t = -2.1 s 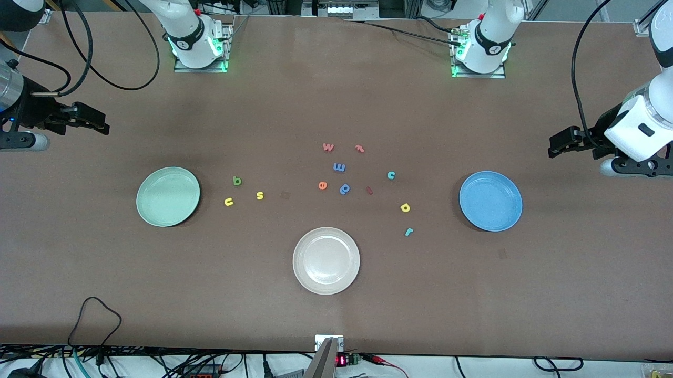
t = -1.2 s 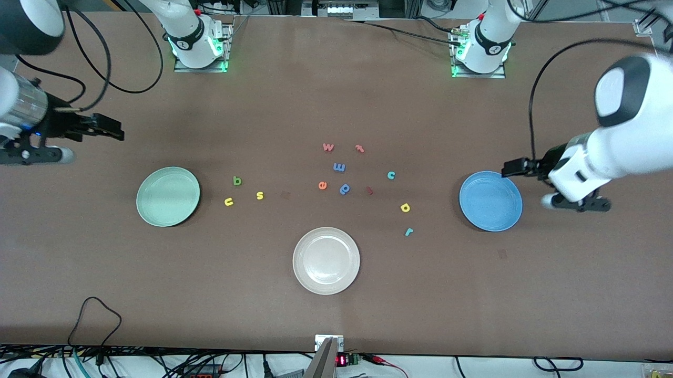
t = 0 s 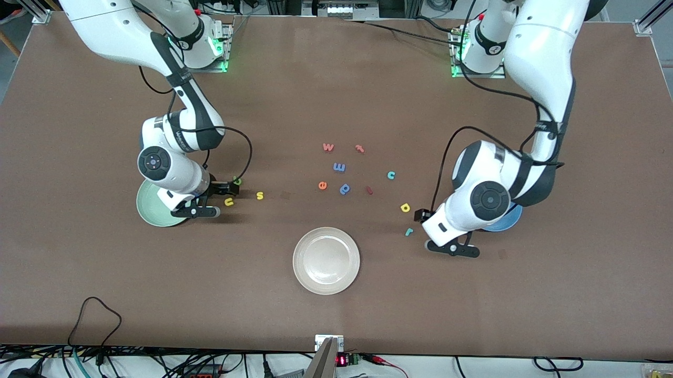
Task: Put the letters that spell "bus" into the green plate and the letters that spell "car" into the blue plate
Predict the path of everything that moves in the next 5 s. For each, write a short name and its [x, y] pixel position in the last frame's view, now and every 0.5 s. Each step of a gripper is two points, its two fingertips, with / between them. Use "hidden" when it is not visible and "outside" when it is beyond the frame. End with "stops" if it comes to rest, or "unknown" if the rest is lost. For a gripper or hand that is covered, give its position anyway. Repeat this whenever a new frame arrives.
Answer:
yellow letter u: [229, 202] [229, 202] [229, 202] [229, 202] [229, 202] hidden hidden [177, 197] hidden hidden [175, 200]
teal letter r: [409, 232] [409, 232] hidden hidden hidden hidden hidden hidden [483, 203] hidden hidden
robot's left gripper: [422, 220]/[453, 225] [404, 232]/[425, 236] [398, 229]/[414, 232] [399, 229]/[413, 232] [405, 231]/[412, 232] [406, 231]/[412, 232] [422, 239]/[428, 240] [471, 215]/[476, 215] [486, 200]/[493, 200] [470, 200]/[495, 204] [416, 200]/[434, 203]
robot's right gripper: [206, 194]/[233, 193] [208, 206]/[234, 203] [217, 205]/[235, 202] [220, 204]/[237, 201] [222, 203]/[235, 201] [224, 203]/[232, 202] [194, 198]/[202, 197] [164, 194]/[176, 193] [173, 194]/[202, 189] [218, 182]/[239, 179] [227, 181]/[244, 179]

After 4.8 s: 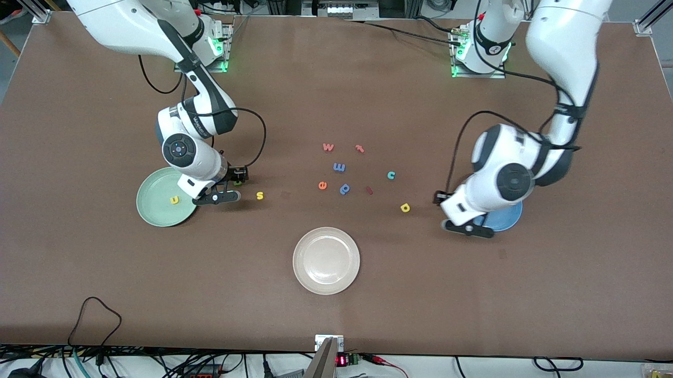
green letter b: [238, 181] [238, 181] [238, 181] [222, 188] [206, 195] [190, 199] hidden [185, 201] stops
yellow letter a: [405, 208] hidden hidden hidden hidden hidden hidden [478, 208] stops
robot's left gripper: [436, 203]/[457, 207] [403, 204]/[420, 206] [401, 208]/[417, 210] [398, 208]/[414, 210] [399, 209]/[413, 211] [403, 211]/[412, 212] [458, 213]/[467, 213] [476, 203]/[492, 204] [449, 187]/[463, 190] [395, 173]/[409, 175] [388, 171]/[400, 172]
robot's right gripper: [225, 182]/[242, 180] [229, 179]/[243, 177] [232, 179]/[243, 178] [235, 181]/[237, 181] [201, 189]/[203, 189] [169, 191]/[185, 190] [203, 194]/[227, 193] [243, 189]/[255, 188] [253, 192]/[264, 190] stops

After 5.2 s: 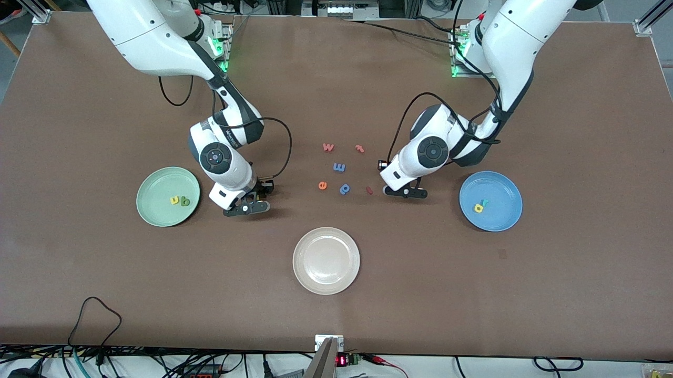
yellow letter s: [260, 195] hidden hidden hidden hidden [161, 188] stops
robot's left gripper: [386, 170]/[398, 172] [382, 170]/[395, 172] [383, 171]/[395, 172] [386, 173]/[395, 173] [388, 175]/[395, 175] [415, 189]/[422, 188] [472, 197]/[479, 196] [471, 199]/[493, 198] [516, 220]/[551, 221] [567, 214]/[607, 211] [574, 178]/[615, 175]
robot's right gripper: [253, 197]/[264, 195] [254, 198]/[257, 197] [229, 203]/[231, 203] [166, 195]/[171, 195] [148, 195]/[175, 194] [97, 166]/[135, 166] [54, 146]/[96, 149] [69, 139]/[110, 141] stops

